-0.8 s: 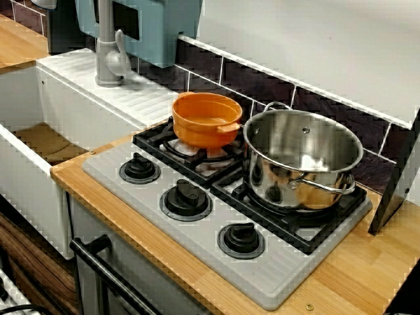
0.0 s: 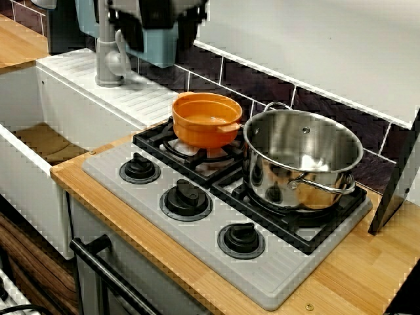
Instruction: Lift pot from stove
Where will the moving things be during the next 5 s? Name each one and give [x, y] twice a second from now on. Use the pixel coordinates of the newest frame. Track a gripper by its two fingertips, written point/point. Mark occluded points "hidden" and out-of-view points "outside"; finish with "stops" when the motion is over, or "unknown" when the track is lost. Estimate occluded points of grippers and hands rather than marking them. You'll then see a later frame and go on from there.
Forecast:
small orange pot: [207, 121] [207, 121] [207, 121] [207, 121] [207, 121] [189, 116] [185, 103] [181, 90] [182, 72] [191, 56] [200, 36]
black robot gripper: [136, 52]/[186, 50] [154, 88]/[197, 85] [161, 94]/[201, 92] [159, 103]/[198, 102] [148, 124]/[186, 123] [147, 127]/[164, 127] [143, 111]/[159, 110] [138, 95]/[155, 94] [137, 79]/[154, 77] [146, 63]/[163, 59] [155, 45]/[172, 40]

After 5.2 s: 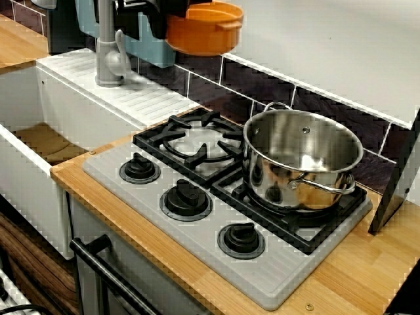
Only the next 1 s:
small orange pot: [203, 28] [203, 21] [202, 13]
black robot gripper: [159, 38]/[176, 32] [158, 31]/[175, 25] [158, 25]/[175, 18]

